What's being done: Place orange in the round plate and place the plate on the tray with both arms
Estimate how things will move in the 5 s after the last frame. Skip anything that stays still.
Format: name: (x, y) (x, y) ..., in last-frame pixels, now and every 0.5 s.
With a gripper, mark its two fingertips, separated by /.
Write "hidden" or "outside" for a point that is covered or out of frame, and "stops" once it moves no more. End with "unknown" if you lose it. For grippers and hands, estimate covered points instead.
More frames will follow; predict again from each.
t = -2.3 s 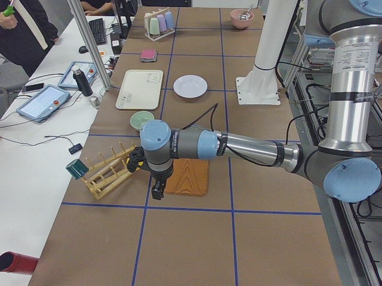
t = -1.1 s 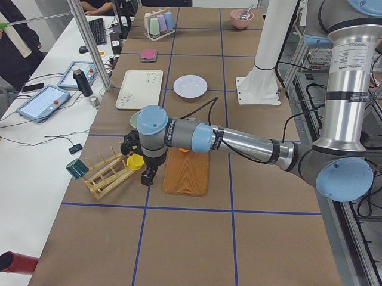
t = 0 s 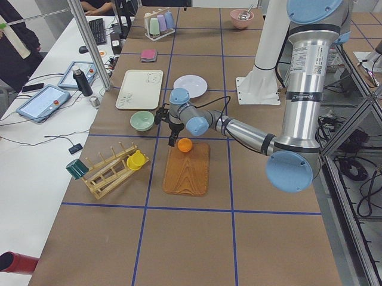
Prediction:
orange: (185, 145) (185, 145) (185, 145) (186, 144) (184, 116) (183, 97) (184, 91) (185, 86) stops
left gripper: (171, 146)/(173, 142) (176, 147)/(178, 143) (181, 149)/(183, 144) (182, 148)/(184, 144) (181, 121)/(183, 116) (181, 102)/(182, 97) (183, 95)/(184, 91) (182, 92)/(182, 88) (167, 103)/(169, 99) (141, 142)/(145, 139) (135, 167)/(140, 163)
right gripper: outside outside outside outside outside outside outside (180, 20)/(182, 18) (179, 26)/(183, 24) (180, 34)/(186, 35) (184, 44)/(191, 46)

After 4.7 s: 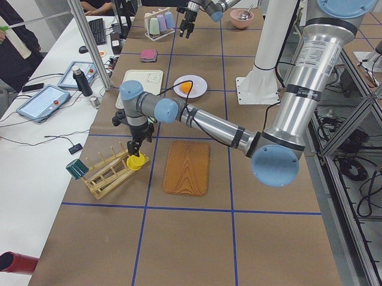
orange: (186, 87) (186, 87) (186, 87) (186, 87) (183, 88) (179, 88) (167, 86) (153, 84) (139, 81) stops
white round plate: (190, 86) (190, 86) (190, 86) (190, 86) (188, 87) (185, 87) (172, 85) (158, 83) (144, 80) stops
left gripper: (132, 155)/(137, 152) (137, 173)/(141, 169) (142, 191)/(146, 186) (146, 208)/(150, 204) (147, 210)/(151, 205) (147, 209)/(151, 204) (148, 208)/(152, 203) (149, 207)/(154, 202) (151, 205)/(155, 200) (153, 206)/(157, 201) (156, 207)/(159, 203)
right gripper: (181, 36)/(187, 38) (186, 48)/(192, 51) (190, 60)/(197, 63) (195, 71)/(202, 75) (194, 74)/(198, 77) (192, 75)/(194, 77) (180, 73)/(181, 75) (166, 70)/(167, 73) (153, 68)/(154, 70) (149, 58)/(152, 59) (148, 46)/(153, 46)

